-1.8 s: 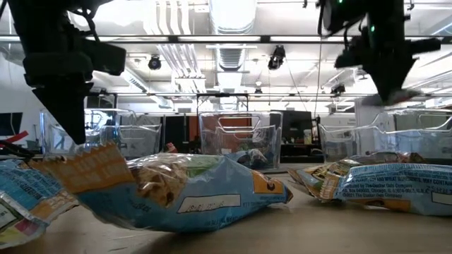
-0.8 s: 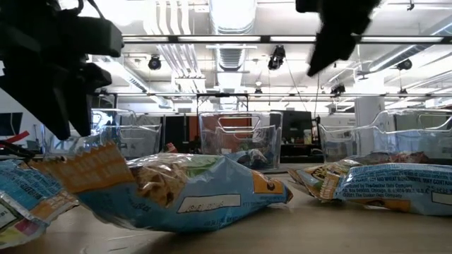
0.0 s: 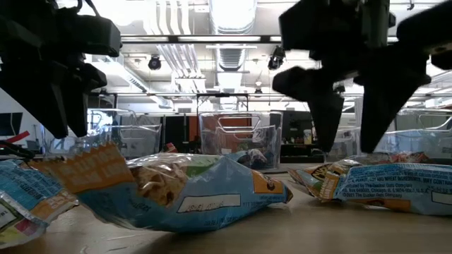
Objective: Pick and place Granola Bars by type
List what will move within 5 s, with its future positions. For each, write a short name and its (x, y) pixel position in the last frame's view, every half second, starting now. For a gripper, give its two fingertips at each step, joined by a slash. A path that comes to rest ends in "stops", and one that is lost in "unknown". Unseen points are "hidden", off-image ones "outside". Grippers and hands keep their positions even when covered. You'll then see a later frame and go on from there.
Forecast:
yellow-green granola bar: (333, 178) (325, 179) (284, 134) (244, 89) (203, 44) (201, 39) (198, 43) (177, 59) (141, 77) (125, 81) hidden
robot's left gripper: (79, 133)/(62, 133) (78, 134)/(61, 133) (138, 68)/(137, 58) (164, 22)/outside (174, 40)/(184, 19) (186, 34)/(194, 13) (188, 37)/(192, 29) (168, 63)/(171, 60) (117, 65)/(120, 65) (120, 74)/(124, 81) (118, 67)/(121, 71)
robot's right gripper: (364, 156)/(328, 154) (362, 190)/(341, 187) (252, 91)/(251, 93) (223, 78)/(224, 80) (212, 58)/(213, 59) (209, 55)/(210, 57) (209, 55)/(210, 57) (225, 57)/(232, 61) (228, 54)/(240, 59) (228, 55)/(241, 60) (240, 55)/(249, 66)

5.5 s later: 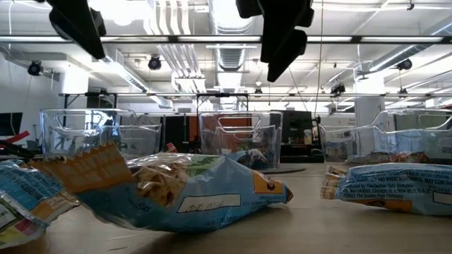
robot's left gripper: (100, 56)/(94, 38) (71, 126)/(44, 118) (63, 173)/(32, 178) (48, 185)/(30, 189) (93, 69)/(95, 64) (95, 95)/(101, 92) (108, 81)/(120, 70) (134, 20)/outside (133, 9)/outside (106, 24)/outside (98, 36)/(92, 15)
robot's right gripper: (265, 64)/(270, 81) (265, 63)/(270, 81) (276, 73)/(278, 88) (282, 81)/(282, 94) (276, 79)/(277, 92) (259, 72)/(264, 88) (260, 72)/(265, 88) (267, 70)/(270, 88) (323, 76)/(311, 94) (375, 82)/(365, 116) (409, 123)/(381, 158)

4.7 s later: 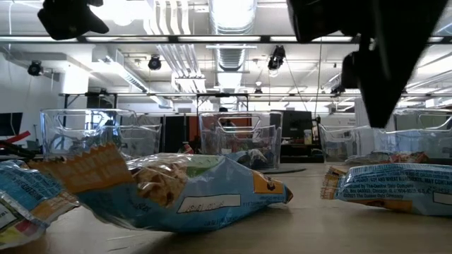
robot's left gripper: (105, 27)/(100, 3) (96, 35)/(90, 15) (98, 35)/(94, 15) (98, 35)/(95, 15) (98, 38)/(95, 19) (94, 47)/(91, 30) (93, 53)/(95, 34) (101, 53)/(102, 35) (96, 64)/(98, 48) stops
robot's right gripper: (397, 87)/(378, 127) (401, 133)/(380, 165) (250, 102)/(260, 125) (211, 104)/(225, 126) (177, 158)/(189, 162) (165, 185)/(180, 179) (173, 122)/(176, 123) (194, 156)/(200, 158) (187, 154)/(204, 154) (163, 164)/(182, 164) (171, 181)/(187, 177)

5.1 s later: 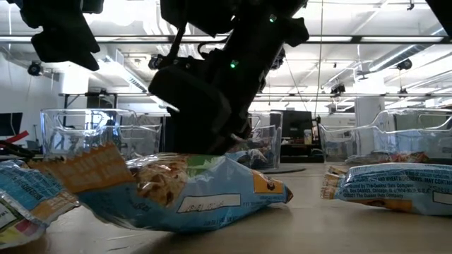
blue granola bar with red ends: hidden hidden (142, 113) (163, 41) (180, 21) (195, 37) (192, 32) (191, 29) (190, 31) (190, 32) (195, 38)
robot's left gripper: (97, 65)/(97, 49) (96, 68)/(96, 52) (97, 65)/(97, 46) (121, 6)/outside (139, 3)/outside (148, 27)/(142, 15) (158, 32)/(150, 17) (177, 31)/(170, 13) (180, 42)/(173, 25) (182, 42)/(179, 30) (184, 45)/(183, 38)
robot's right gripper: (173, 181)/(186, 178) (174, 177)/(183, 175) (154, 116)/(157, 117) (178, 57)/(179, 59) (203, 29)/(204, 31) (218, 35)/(218, 37) (219, 33)/(218, 35) (218, 31)/(218, 34) (217, 31)/(217, 33) (217, 30)/(217, 32) (233, 32)/(236, 41)

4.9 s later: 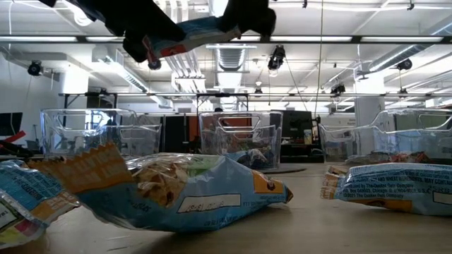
blue granola bar with red ends: (191, 36) (211, 44) (265, 47) (340, 70) (358, 91) (350, 101) (316, 82) (287, 57) (278, 50) (279, 50) (283, 54)
robot's left gripper: (183, 44)/(181, 36) (205, 51)/(206, 42) (259, 52)/(262, 42) (334, 76)/(339, 70) (351, 90)/(357, 88) (345, 99)/(350, 95) (308, 81)/(310, 78) (272, 62)/(273, 58) (272, 53)/(271, 50) (273, 52)/(271, 49) (269, 65)/(269, 61)
robot's right gripper: (223, 32)/(225, 38) (265, 5)/(279, 15) outside outside outside outside (335, 24)/(344, 29) (309, 34)/(312, 38) (295, 53)/(297, 55) stops

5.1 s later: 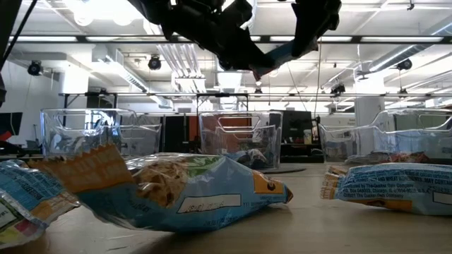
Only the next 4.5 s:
blue granola bar with red ends: (284, 55) (328, 84) (381, 127) (390, 150) stops
clear plastic bin: (240, 142) (237, 142) (231, 141) (225, 141) stops
robot's left gripper: (266, 69)/(268, 66) (222, 98)/(224, 97) (184, 114)/(188, 111) (178, 84)/(182, 79) (170, 87)/(173, 79) (78, 67)/(72, 50) outside outside outside outside
robot's right gripper: (295, 56)/(296, 56) (340, 74)/(342, 74) (375, 108)/(380, 105) (353, 105)/(363, 102) (266, 63)/(271, 68) (275, 81)/(279, 87) (275, 87)/(279, 92) stops

